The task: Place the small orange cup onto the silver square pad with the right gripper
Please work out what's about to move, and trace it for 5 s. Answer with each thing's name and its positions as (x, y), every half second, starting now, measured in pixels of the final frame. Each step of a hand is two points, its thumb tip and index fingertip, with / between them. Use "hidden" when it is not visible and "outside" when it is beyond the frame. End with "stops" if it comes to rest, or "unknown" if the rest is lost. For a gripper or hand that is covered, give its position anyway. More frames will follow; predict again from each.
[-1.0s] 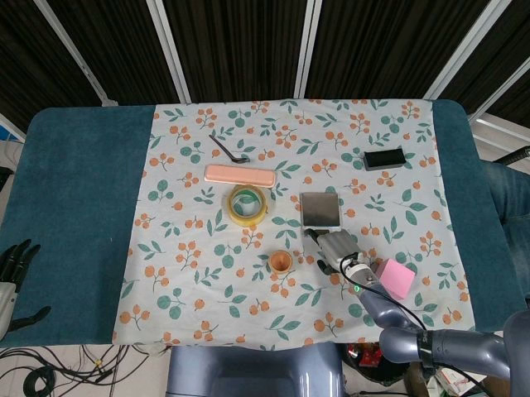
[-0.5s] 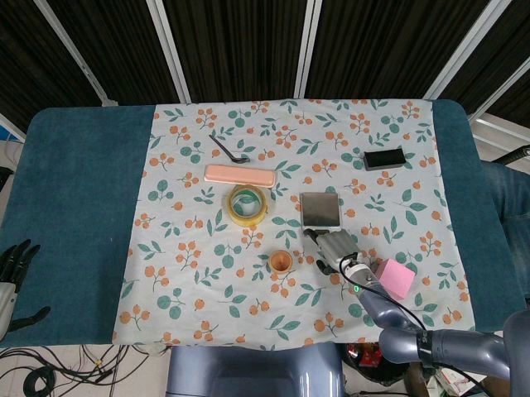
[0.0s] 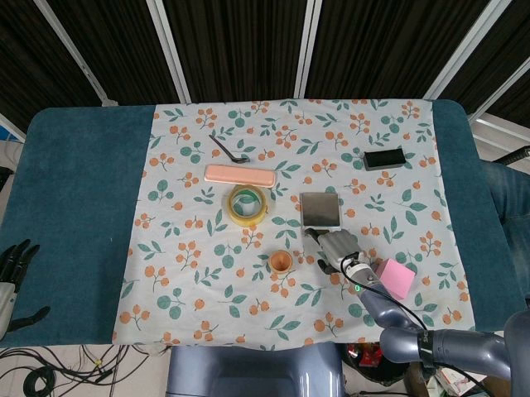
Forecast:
small orange cup: (280, 262) (280, 262) (280, 262) (280, 262) (280, 262) (280, 262) (280, 265) (282, 258) (314, 222) (317, 208) (319, 207)
right robot hand: (319, 261)/(306, 233) (319, 261)/(306, 233) (318, 261)/(305, 233) (316, 260)/(303, 230) (310, 269)/(295, 228) (291, 283)/(271, 241) (279, 285)/(261, 247) (278, 272)/(270, 250) (307, 236)/(303, 213) (310, 221)/(306, 194) (316, 218)/(312, 170)

